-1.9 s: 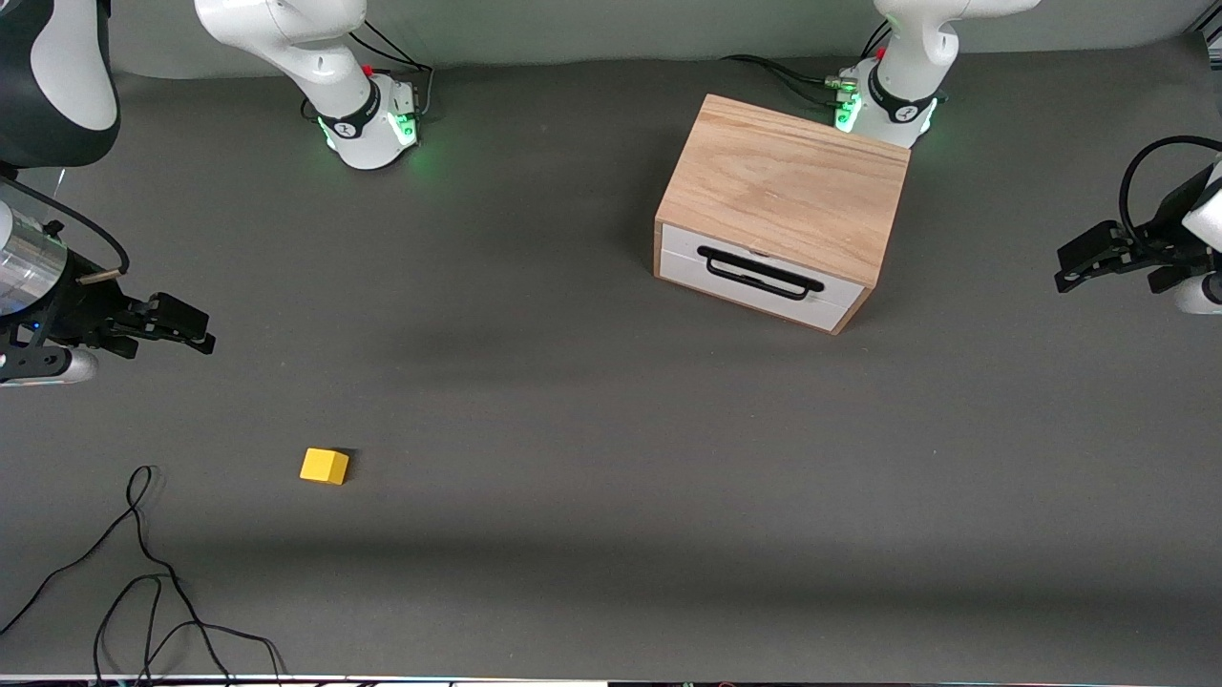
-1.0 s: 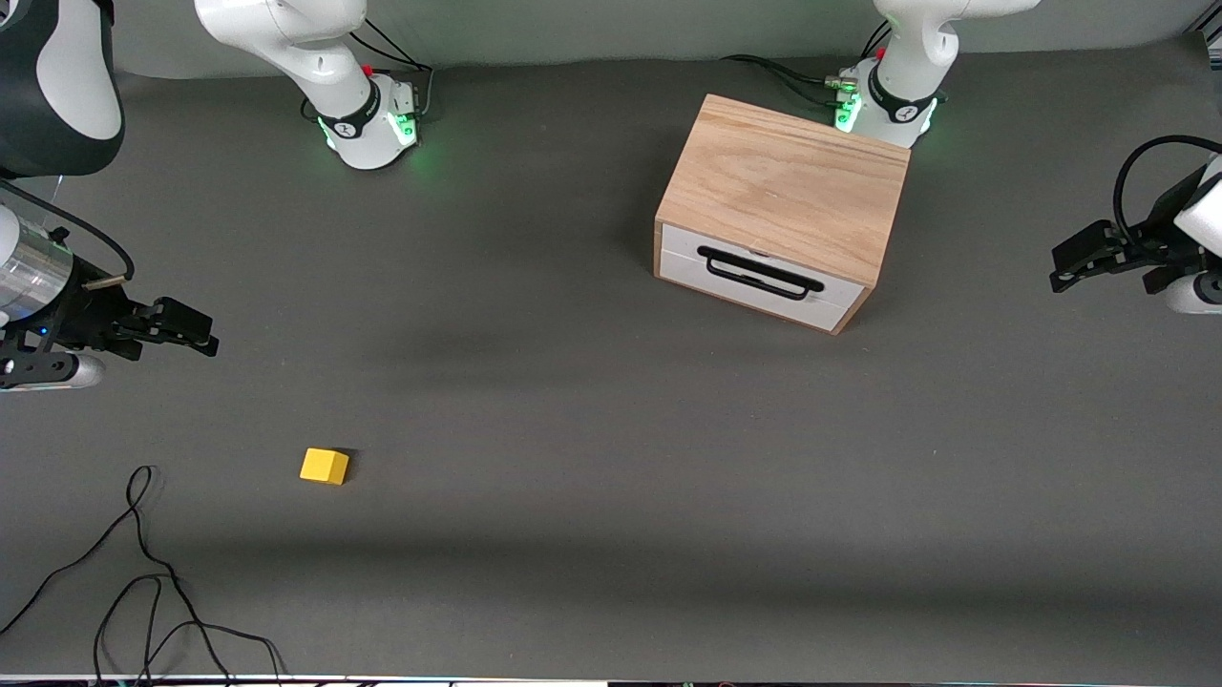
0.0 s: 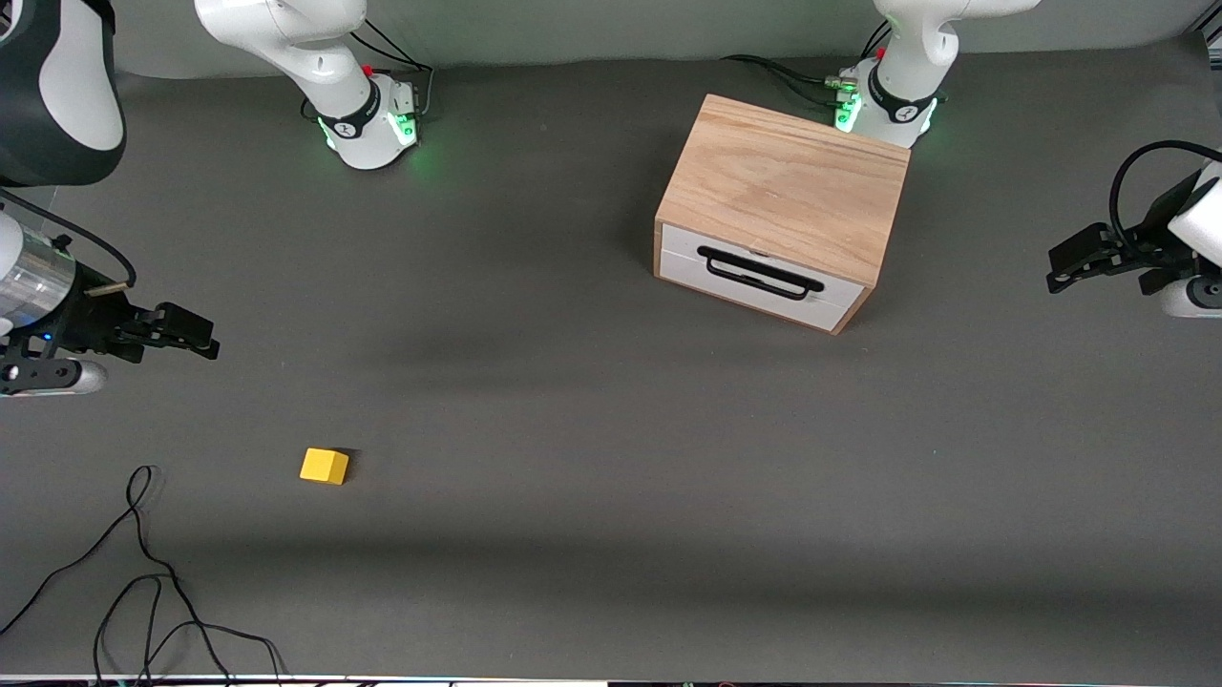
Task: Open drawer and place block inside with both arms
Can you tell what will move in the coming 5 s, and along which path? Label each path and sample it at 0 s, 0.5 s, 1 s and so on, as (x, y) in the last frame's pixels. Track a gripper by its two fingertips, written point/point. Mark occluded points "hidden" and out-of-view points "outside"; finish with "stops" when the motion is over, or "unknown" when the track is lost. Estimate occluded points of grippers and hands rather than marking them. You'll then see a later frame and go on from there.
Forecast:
robot's left gripper: (1054, 285)/(1140, 286) (1053, 286)/(1139, 287) (1051, 287)/(1136, 288) (1047, 290)/(1130, 292) (1046, 290)/(1130, 292) (1046, 288)/(1128, 290) (1011, 282)/(1083, 263) (885, 300)/(935, 252) (794, 335)/(826, 281) (764, 335)/(789, 284) (759, 330)/(783, 282)
robot's right gripper: (144, 355)/(213, 352) (177, 351)/(246, 344) (151, 351)/(216, 350) (114, 357)/(177, 357) (125, 364)/(188, 365) (121, 363)/(185, 363) (116, 370)/(181, 370) (111, 372)/(177, 372) (111, 380)/(177, 380) (132, 402)/(197, 403) (140, 410)/(204, 411)

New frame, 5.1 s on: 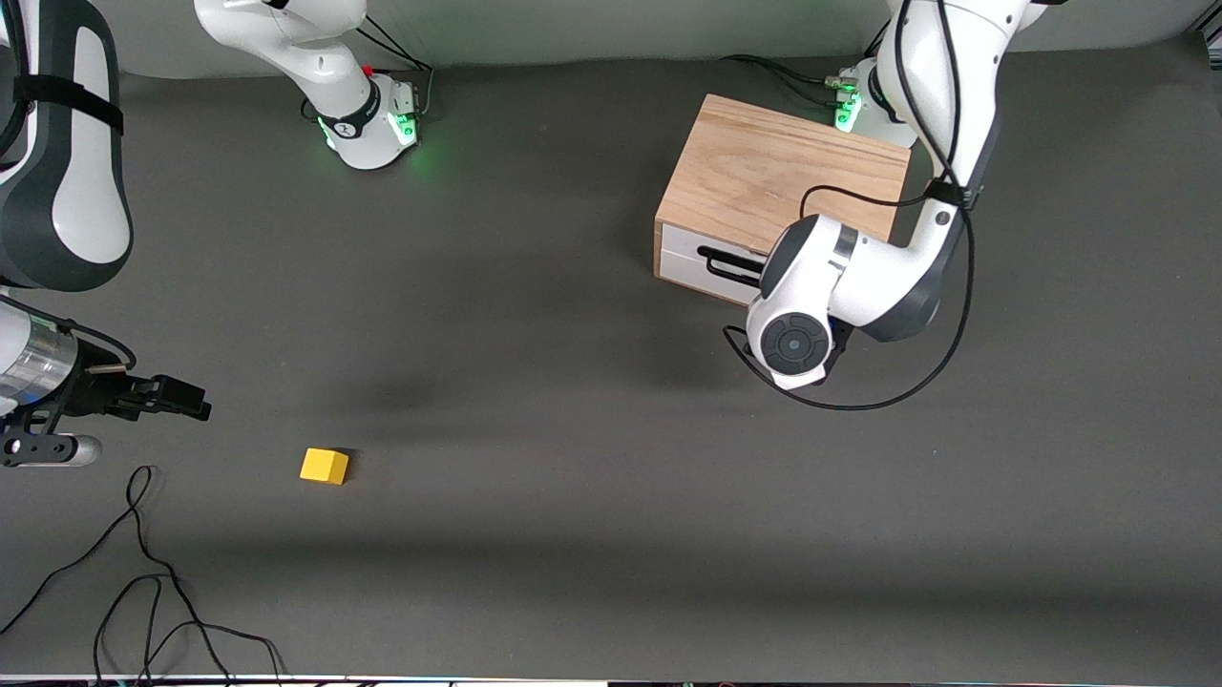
yellow block: (325, 466) (325, 466) (325, 466) (325, 466) (325, 466) (325, 466) (325, 466) (367, 438) (424, 400) (481, 362) (560, 332)
white-fronted wooden drawer: (771, 242) (771, 244) (767, 253) (761, 271) (757, 281) (754, 292) stops
robot's left gripper: (758, 328)/(781, 280) (754, 327)/(776, 283) (761, 321)/(770, 301) (757, 338)/(760, 332) (756, 342)/(759, 336) (756, 370)/(762, 359) (772, 425)/(801, 378) (835, 379)/(893, 344) (950, 301)/(1029, 284) (963, 276)/(1045, 260) (962, 276)/(1043, 260)
robot's right gripper: (141, 413)/(205, 414) (152, 419)/(215, 420) (219, 462)/(277, 460) (266, 477)/(319, 477) (284, 470)/(333, 473) (288, 469)/(337, 473) (292, 469)/(338, 472) (305, 472)/(334, 474) (340, 449)/(370, 454) (454, 364)/(491, 372) (532, 348)/(568, 354)

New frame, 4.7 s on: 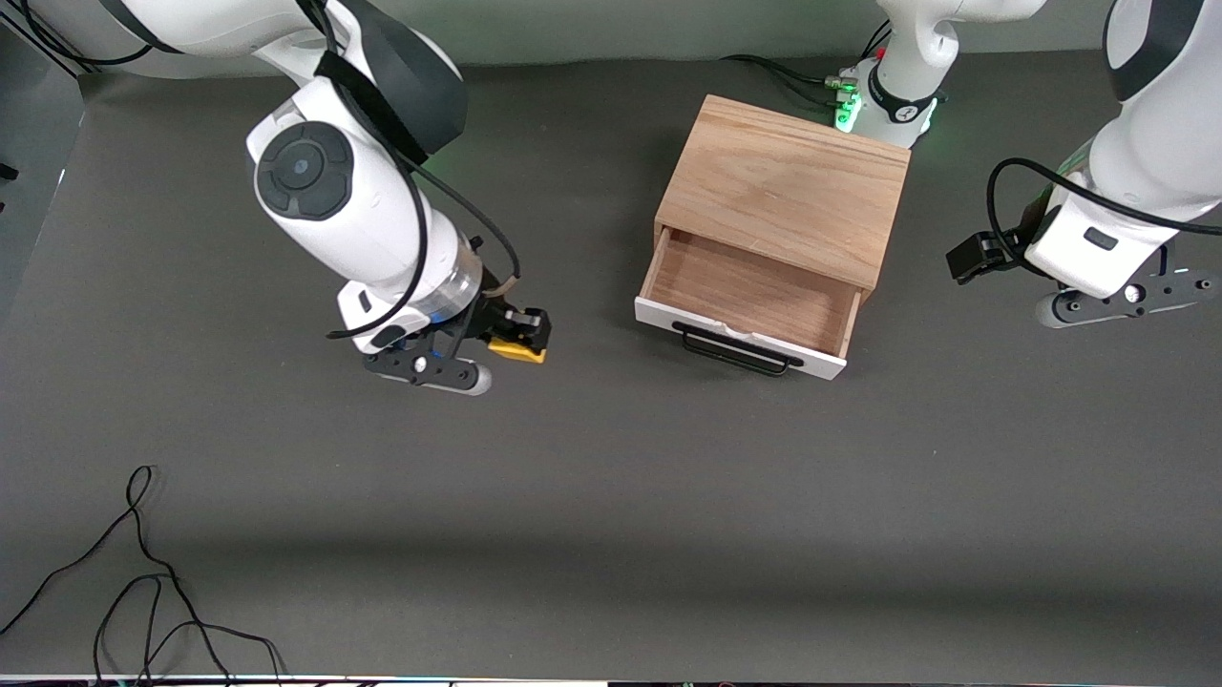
yellow block: (519, 343) (595, 323) (669, 302) hidden hidden hidden hidden (697, 294) stops
robot's left gripper: (962, 276)/(1044, 260) (965, 276)/(1046, 261) (968, 277)/(1049, 261) (969, 278)/(1050, 261) (976, 280)/(1057, 263) (991, 283)/(1072, 263) (1024, 287)/(1105, 268) (1047, 286)/(1133, 275) (1061, 280)/(1147, 273) stops
robot's right gripper: (500, 341)/(537, 348) (572, 344)/(608, 349) (649, 303)/(683, 309) (679, 277)/(712, 283) (682, 279)/(714, 285) (678, 292)/(709, 298) (677, 300)/(710, 305) (671, 287)/(728, 298) (520, 314)/(583, 336) (250, 364)/(319, 376) (120, 349)/(179, 361)

